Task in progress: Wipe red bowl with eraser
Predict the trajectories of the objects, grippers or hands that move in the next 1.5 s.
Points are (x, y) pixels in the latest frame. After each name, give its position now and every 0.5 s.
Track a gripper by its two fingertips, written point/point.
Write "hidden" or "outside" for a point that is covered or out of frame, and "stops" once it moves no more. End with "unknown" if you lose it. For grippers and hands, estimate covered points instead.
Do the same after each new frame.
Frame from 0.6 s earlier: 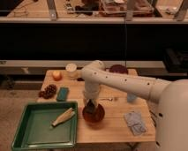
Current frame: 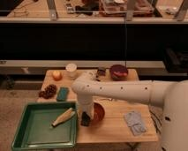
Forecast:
dark rectangular eraser: (85, 119) (98, 121) (99, 110) (90, 108)
robot's right gripper: (84, 115)/(83, 115) (95, 118)/(94, 117) (99, 108)/(98, 108) (89, 105)/(88, 105)

